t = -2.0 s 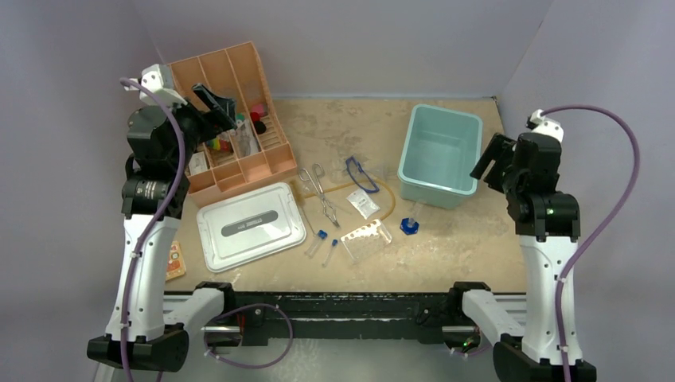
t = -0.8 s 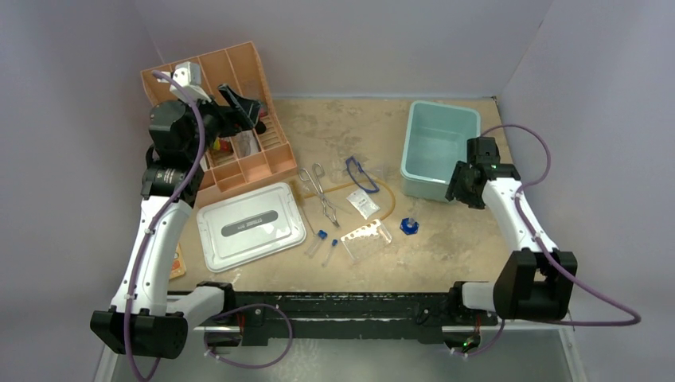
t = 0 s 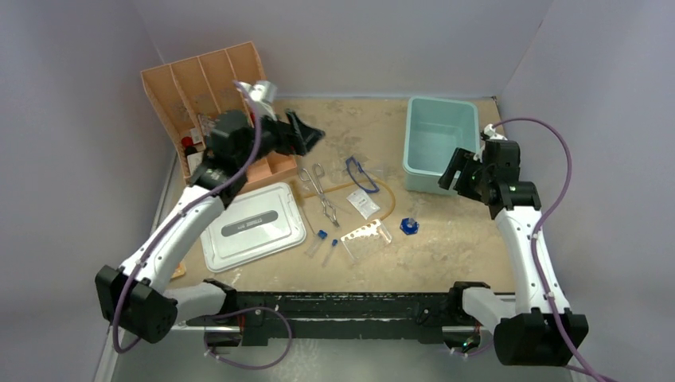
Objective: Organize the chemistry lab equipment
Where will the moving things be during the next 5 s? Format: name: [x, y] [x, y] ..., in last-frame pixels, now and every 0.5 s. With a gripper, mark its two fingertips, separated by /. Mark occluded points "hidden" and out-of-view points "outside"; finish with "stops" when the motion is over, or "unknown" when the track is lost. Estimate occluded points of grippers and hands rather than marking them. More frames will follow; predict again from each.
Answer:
graduated cylinder with blue base: [411, 215] [411, 215] [415, 218] [415, 210] [402, 172] [398, 155] [401, 159] [404, 151] [416, 141] [428, 143] [422, 153]
robot's left gripper: [304, 130]/[325, 134] [388, 200]/[401, 216] [420, 204]/[427, 218] [428, 203]/[430, 208] [396, 133]/[401, 135] [399, 122]/[403, 123] [399, 128]/[403, 127] [377, 120]/[394, 119] [313, 103]/[338, 103] [315, 126]/[339, 127] [335, 113]/[357, 115]
robot's right gripper: [441, 180]/[464, 189] [441, 170]/[461, 184] [444, 164]/[462, 182] [444, 164]/[465, 178] [424, 144]/[446, 144] [389, 146]/[398, 139] [387, 146]/[391, 143] [389, 143]/[392, 142] [422, 119]/[426, 120] [424, 137]/[428, 138] [417, 146]/[420, 147]

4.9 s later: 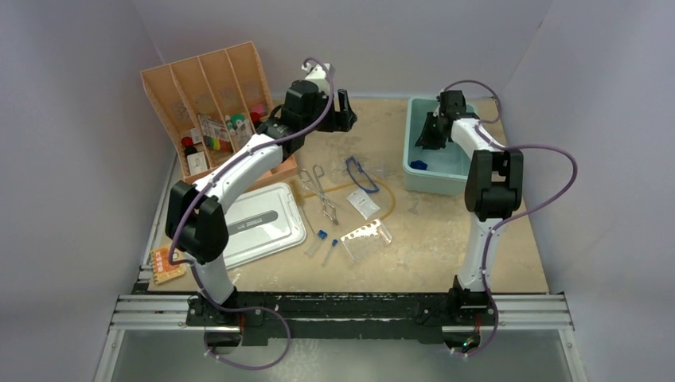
robot's left gripper: [334, 116]/[356, 117] [332, 112]/[354, 115] [325, 111]/[348, 114] [308, 133]/[331, 133] [267, 151]/[289, 141] [257, 148]/[278, 136] [252, 148]/[273, 136] [253, 148]/[273, 136] [252, 148]/[273, 136] [243, 142]/[265, 131] [236, 134]/[262, 127]
robot's right gripper: [418, 145]/[421, 147] [409, 145]/[413, 146] [410, 130]/[423, 135] [385, 115]/[396, 115] [333, 161]/[356, 154] [323, 172]/[346, 159] [323, 175]/[345, 162] [324, 172]/[346, 160] [321, 154]/[345, 141] [342, 143]/[369, 130] [365, 140]/[396, 128]

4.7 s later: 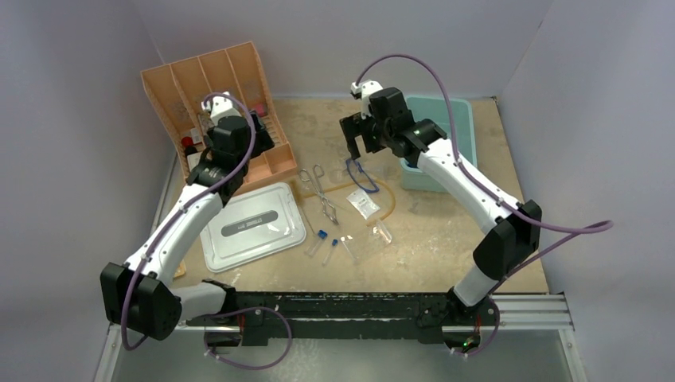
small clear glass beaker: [337, 173] [337, 173] [337, 173] [337, 173] [337, 173] [337, 173] [357, 157] [408, 114] [428, 126] [434, 138] [435, 139]
robot's left gripper: [242, 142]/[266, 132] [237, 132]/[264, 126] [247, 122]/[274, 123] [246, 123]/[273, 121] [251, 139]/[274, 132] [254, 142]/[277, 134] [254, 142]/[277, 134] [258, 138]/[281, 130] [273, 126]/[295, 119] [282, 119]/[303, 112] [284, 121]/[304, 115]
robot's right gripper: [350, 146]/[378, 133] [367, 132]/[399, 119] [369, 136]/[369, 135] [355, 148]/[380, 136] [327, 170]/[352, 161] [327, 171]/[346, 163] [328, 163]/[343, 157] [390, 94]/[409, 93] [429, 118]/[447, 120] [431, 135]/[447, 138] [431, 132]/[451, 135]

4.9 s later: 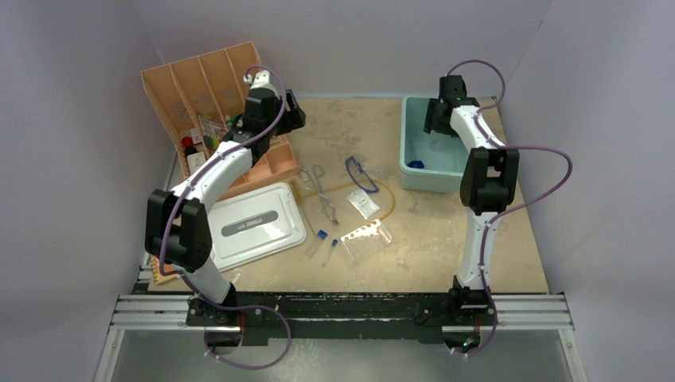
clear plastic pipette: [330, 202] [330, 202] [330, 202] [330, 202] [330, 202] [330, 202] [330, 202] [332, 202] [342, 204] [347, 199] [348, 195]
robot's left gripper: [284, 121]/[304, 115] [282, 120]/[303, 114] [273, 128]/[294, 122] [247, 145]/[269, 135] [243, 156]/[265, 145] [243, 156]/[264, 145] [243, 156]/[265, 145] [246, 159]/[267, 147] [255, 161]/[276, 150] stops
robot's right gripper: [431, 132]/[451, 135] [430, 129]/[453, 132] [387, 100]/[406, 98] [321, 182]/[338, 170] [317, 202]/[326, 195] [320, 197]/[323, 195] [320, 196]/[320, 196] [322, 197]/[322, 197] [336, 193]/[336, 193] [341, 191]/[345, 189] [344, 187]/[344, 187]

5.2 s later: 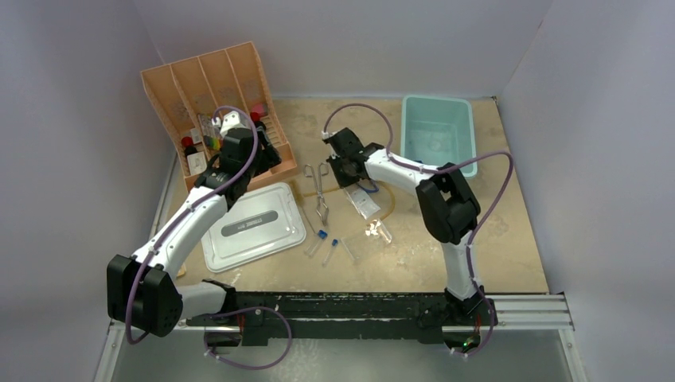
clear plastic pipette: [348, 193] [380, 139] [428, 129] [418, 147] stops
robot's left gripper: [256, 162]/[277, 152] [258, 158]/[278, 148] [266, 149]/[286, 139] [269, 142]/[289, 133] [269, 142]/[289, 133] [269, 141]/[289, 132] [262, 146]/[282, 136] [239, 161]/[259, 149] [239, 175]/[260, 163] [243, 179]/[263, 167] [245, 183]/[265, 171]
robot's right gripper: [342, 184]/[342, 184] [382, 111]/[382, 111] [430, 116]/[430, 116] [411, 144]/[411, 144] [406, 147]/[411, 148] [410, 127]/[422, 130] [354, 124]/[375, 121] [319, 203]/[340, 193] [320, 218]/[333, 215] [323, 221]/[335, 218] [328, 221]/[330, 221]

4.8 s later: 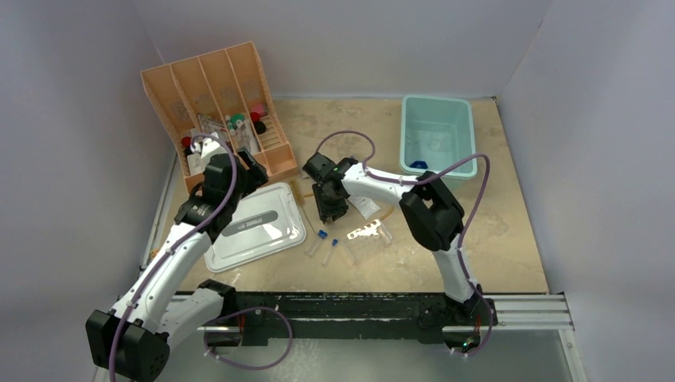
metal crucible tongs: [319, 193] [319, 193] [320, 164] [320, 164] [317, 155] [320, 154] [325, 150] [330, 148] [347, 138] [413, 119] [428, 129]
robot's left gripper: [244, 180]/[263, 168] [259, 189]/[278, 178] [300, 189]/[313, 177] [309, 167]/[318, 156] [318, 153]/[324, 147] [317, 139]/[319, 137] [326, 135]/[327, 134] [338, 129]/[339, 129] [327, 126]/[341, 122] [320, 119]/[339, 117] [324, 132]/[345, 131]
robot's right gripper: [325, 221]/[332, 219] [331, 221]/[331, 221] [333, 197]/[333, 197] [335, 194]/[335, 194] [333, 189]/[333, 189] [338, 188]/[338, 188] [328, 174]/[344, 165] [321, 156]/[324, 154] [335, 148]/[335, 148] [413, 115]/[413, 115] [419, 140]/[419, 140]

